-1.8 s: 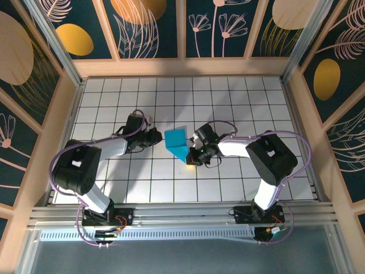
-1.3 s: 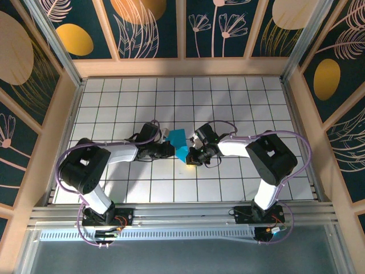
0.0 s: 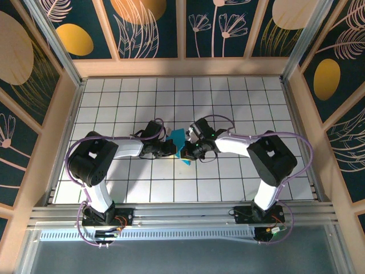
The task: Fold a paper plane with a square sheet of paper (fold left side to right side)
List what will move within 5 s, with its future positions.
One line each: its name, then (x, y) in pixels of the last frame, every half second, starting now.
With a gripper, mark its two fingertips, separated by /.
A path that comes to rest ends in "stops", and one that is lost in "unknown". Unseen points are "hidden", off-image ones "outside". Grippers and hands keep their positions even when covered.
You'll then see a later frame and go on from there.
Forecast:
robot's left gripper: (175, 152)/(175, 152) (175, 152)/(175, 152) (175, 152)/(175, 152) (175, 152)/(175, 152) (174, 152)/(175, 152) (172, 146)/(176, 145) (153, 140)/(160, 135) (154, 139)/(160, 134) (155, 139)/(162, 133) (163, 140)/(168, 135) (168, 137)/(170, 135)
robot's right gripper: (181, 158)/(181, 158) (180, 159)/(180, 159) (182, 159)/(182, 159) (188, 164)/(188, 164) (194, 166)/(194, 166) (192, 149)/(198, 150) (182, 143)/(187, 143) (182, 144)/(184, 144) (184, 145)/(184, 145) (184, 142)/(184, 142) (184, 141)/(184, 141)

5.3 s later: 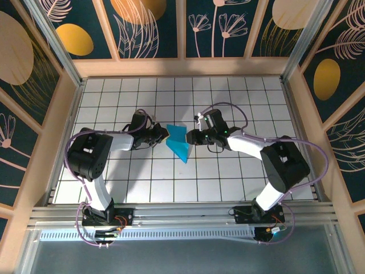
blue folded paper: (178, 142) (173, 142) (172, 143) (172, 143) (172, 143) (171, 144) (170, 146) (168, 148) (175, 151) (177, 152) (177, 152)
robot's left gripper: (168, 135)/(168, 135) (167, 132)/(167, 132) (167, 133)/(167, 133) (168, 133)/(168, 133) (168, 134)/(168, 134) (167, 135)/(168, 133) (148, 132)/(152, 126) (142, 137)/(147, 131) (154, 147)/(159, 143) (169, 149)/(174, 146) (172, 149)/(177, 146)
robot's right gripper: (187, 139)/(191, 139) (181, 144)/(188, 143) (176, 160)/(184, 157) (176, 157)/(182, 154) (177, 156)/(181, 155) (178, 156)/(179, 155) (179, 157)/(179, 157) (176, 161)/(177, 160) (182, 165)/(183, 165) stops

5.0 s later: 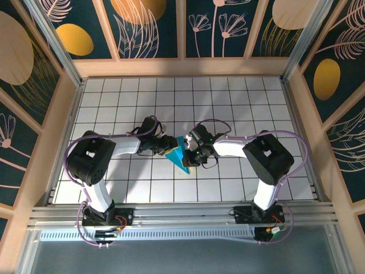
robot's right gripper: (184, 166)/(185, 166) (182, 165)/(185, 165) (186, 150)/(192, 152) (183, 150)/(187, 152) (179, 151)/(182, 152) (181, 152)/(181, 152) (184, 151)/(184, 151) stops

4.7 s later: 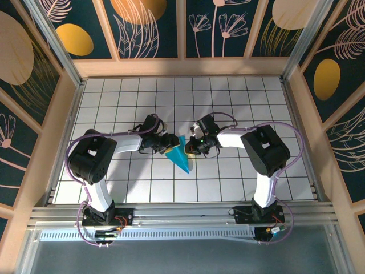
robot's left gripper: (172, 148)/(178, 144) (172, 141)/(176, 139) (180, 146)/(180, 146) (177, 149)/(177, 149) stops
robot's right gripper: (186, 153)/(186, 153) (185, 153)/(186, 153) (185, 153)/(185, 153) (185, 153)/(186, 153) (185, 153)/(185, 153) (185, 145)/(188, 146) (186, 155)/(186, 155) (184, 166)/(184, 166) (184, 171)/(184, 171) stops

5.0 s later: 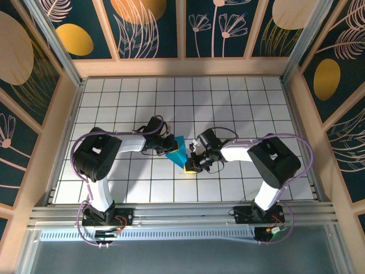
robot's right gripper: (185, 172)/(185, 172) (182, 165)/(182, 165) (183, 167)/(184, 167) (183, 165)/(183, 165) (180, 159)/(180, 159) (182, 164)/(183, 164) (183, 166)/(183, 166) (183, 167)/(183, 167) (185, 170)/(185, 170) (186, 171)/(186, 171) (190, 175)/(190, 175)

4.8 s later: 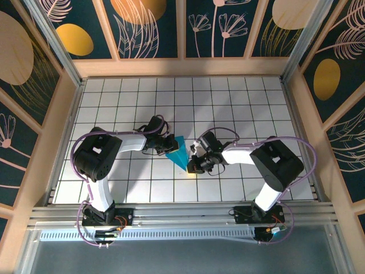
robot's left gripper: (177, 149)/(177, 149) (177, 149)/(177, 149) (177, 149)/(177, 149) (177, 149)/(177, 149) (177, 149)/(177, 149) (176, 145)/(177, 144) (178, 153)/(178, 153) (181, 156)/(181, 156) (181, 155)/(181, 155) (179, 153)/(179, 153) (172, 145)/(172, 145)
robot's right gripper: (188, 173)/(188, 173) (190, 170)/(190, 170) (183, 162)/(183, 162) stops

